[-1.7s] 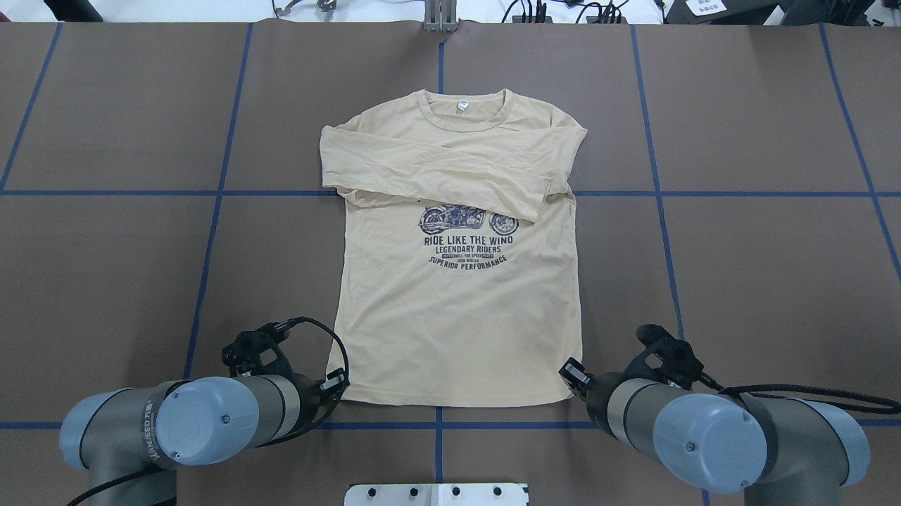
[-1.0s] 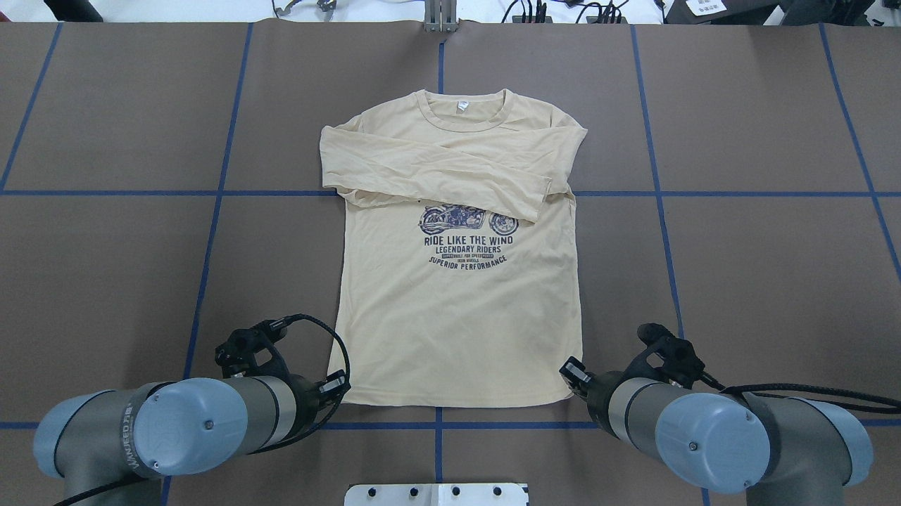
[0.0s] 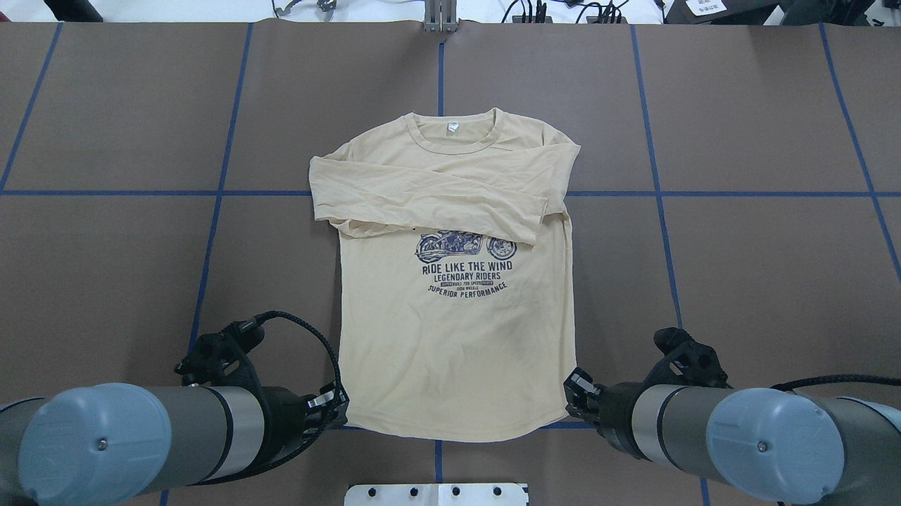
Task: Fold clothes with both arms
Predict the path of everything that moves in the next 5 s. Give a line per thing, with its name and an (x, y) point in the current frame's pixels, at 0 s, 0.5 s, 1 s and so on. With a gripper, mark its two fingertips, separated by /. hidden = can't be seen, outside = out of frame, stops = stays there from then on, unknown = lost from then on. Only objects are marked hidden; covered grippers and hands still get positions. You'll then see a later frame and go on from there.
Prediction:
cream long-sleeved shirt: (452, 270) (452, 260) (451, 238) (450, 215) (450, 206) (450, 198) (449, 189) (448, 188) stops
robot's left gripper: (341, 415)/(342, 414) (334, 395)/(335, 394) (317, 339)/(317, 339) (298, 291)/(299, 291) (298, 218)/(299, 217) (300, 161)/(301, 160) (307, 139)/(308, 139) (314, 136)/(314, 135) (317, 136)/(317, 135) (314, 136)/(318, 134) (291, 126)/(308, 113)
robot's right gripper: (572, 405)/(572, 406) (587, 368)/(587, 368) (596, 279)/(596, 279) (614, 211)/(614, 211) (607, 172)/(608, 172) (604, 140)/(604, 140) (589, 113)/(589, 113) (579, 114)/(579, 114) (573, 120)/(576, 124) (569, 117)/(575, 123) (553, 104)/(567, 120)

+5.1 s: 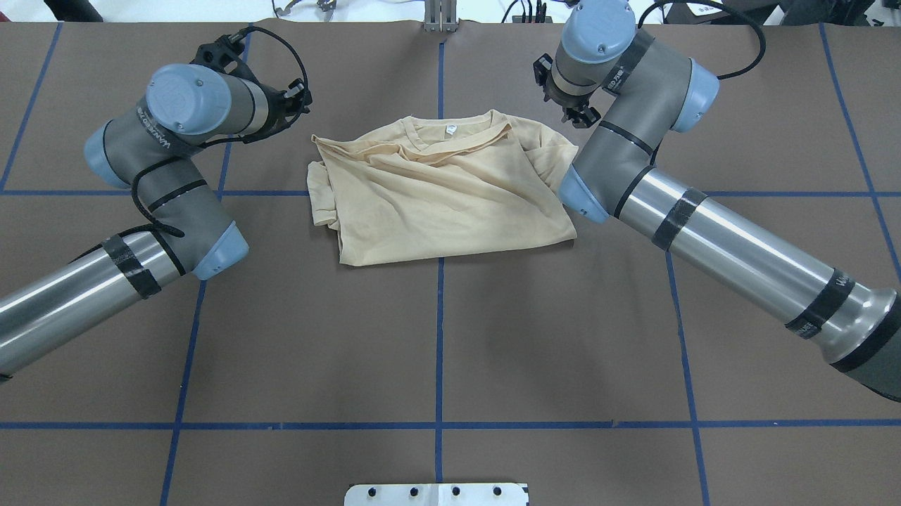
robot's left gripper: (288, 122)/(306, 108) (278, 105)/(298, 89) (273, 106)/(293, 89) (270, 106)/(290, 90) (270, 107)/(290, 90) (271, 107)/(291, 91) (271, 107)/(291, 90) (271, 107)/(291, 90) (271, 108)/(291, 91) (271, 111)/(291, 94) (267, 114)/(287, 98)
robot's right gripper: (549, 101)/(564, 118) (521, 87)/(540, 112) (502, 98)/(521, 126) (498, 106)/(517, 133) (498, 111)/(516, 135) (502, 121)/(509, 129) (513, 118)/(513, 118) (540, 99)/(540, 99) (560, 83)/(560, 83) (561, 93)/(561, 93) (556, 96)/(556, 97)

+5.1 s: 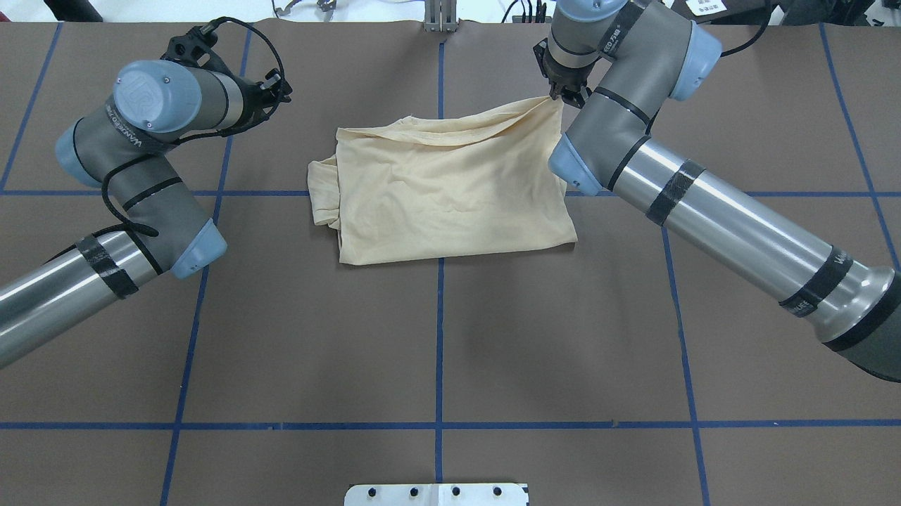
cream long-sleeved shirt: (448, 186) (448, 188) (448, 188) (448, 188) (448, 188) (448, 188) (448, 188) (448, 189) (453, 200) (482, 264) (494, 301)
robot's left gripper: (267, 115)/(287, 98) (265, 116)/(285, 99) (265, 116)/(285, 99) (265, 115)/(286, 99) (266, 116)/(286, 99) (265, 114)/(286, 97) (264, 113)/(285, 97) (264, 114)/(284, 97) (268, 111)/(289, 94) (298, 113)/(319, 96) (329, 175)/(356, 157)
robot's right gripper: (555, 96)/(556, 97) (544, 87)/(560, 107) (541, 143)/(558, 168) (558, 193)/(577, 221) (564, 212)/(584, 244) (559, 224)/(580, 255) (559, 227)/(577, 252) (566, 237)/(567, 238) (570, 251)/(570, 252) (561, 374)/(562, 375) (543, 435)/(564, 452)

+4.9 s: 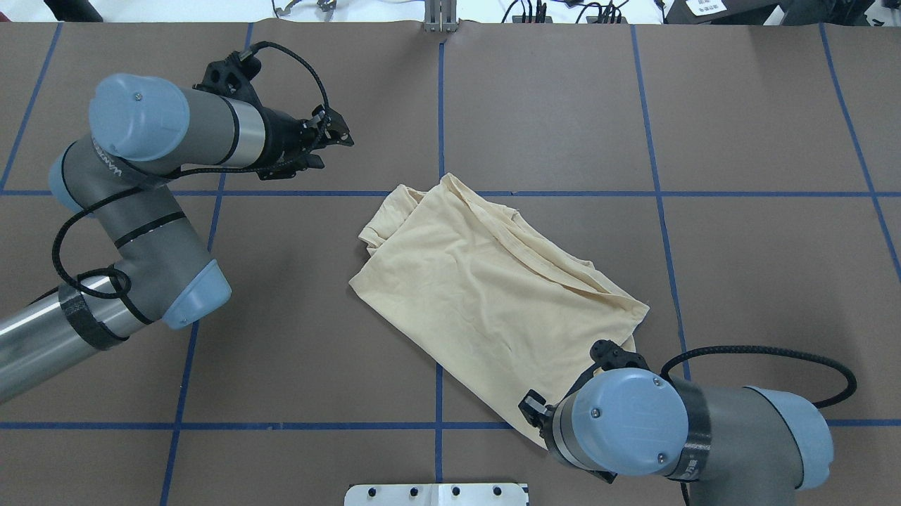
cream long-sleeved shirt: (494, 301) (493, 302) (493, 302) (493, 302) (493, 302) (493, 302) (493, 302) (455, 278) (409, 233) (401, 224) (398, 222)
robot's left gripper: (326, 163)/(350, 145) (329, 247)/(374, 224) (334, 279)/(373, 262) (340, 281)/(371, 268) (342, 281)/(370, 270) (347, 281)/(368, 272) (356, 272)/(357, 271) (335, 201)/(336, 200) (331, 106)/(332, 106) (314, 80)/(340, 73) (293, 88)/(322, 81)
robot's right gripper: (548, 434)/(560, 444) (527, 381)/(577, 426) (528, 307)/(578, 351) (529, 291)/(577, 333) (532, 287)/(580, 329) (533, 286)/(581, 328) (535, 285)/(582, 327) (543, 267)/(589, 309) (527, 241)/(569, 284) (484, 241)/(520, 284) (468, 286)/(491, 331)

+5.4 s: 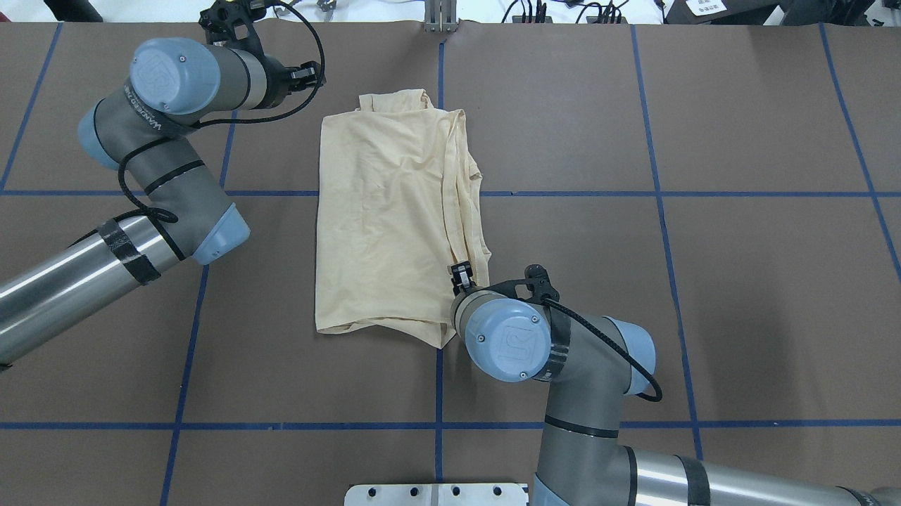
robot's left gripper: (291, 89)/(320, 81) (291, 88)/(321, 80) (292, 88)/(322, 80) (294, 87)/(324, 78) (290, 89)/(320, 80) (288, 90)/(318, 81) (289, 90)/(319, 81) (289, 98)/(319, 88) (316, 200)/(342, 182) (332, 294)/(357, 274) (311, 316)/(334, 296)
robot's right gripper: (459, 283)/(473, 326) (452, 283)/(465, 324) (456, 289)/(470, 330) (457, 298)/(468, 332) (459, 314)/(459, 315) (456, 313)/(457, 314) (456, 311)/(456, 312) stops

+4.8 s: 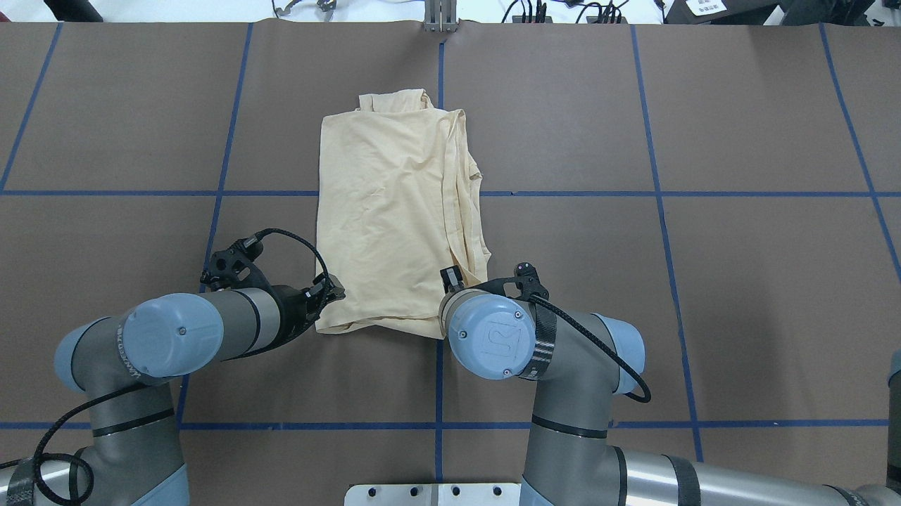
cream long-sleeved shirt: (398, 222) (398, 222) (398, 222) (398, 222) (398, 222) (398, 222) (398, 222) (399, 223) (403, 235) (408, 247) (412, 257)
robot's left gripper: (318, 312)/(342, 292) (310, 321)/(333, 301) (312, 328)/(335, 307) (314, 332)/(336, 311) (315, 332)/(336, 314) (316, 332)/(334, 315) (317, 331)/(334, 316) (325, 324)/(325, 324) (332, 330)/(332, 330) (338, 337)/(338, 337) (340, 319)/(340, 318)
robot's right gripper: (455, 304)/(455, 305) (455, 304)/(455, 305) (455, 303)/(456, 305) (456, 303)/(456, 305) (457, 304)/(457, 305) (456, 304)/(457, 305) (456, 304)/(456, 305) (456, 304)/(457, 305) (460, 304)/(461, 305) (479, 317)/(480, 319) (495, 296)/(496, 298)

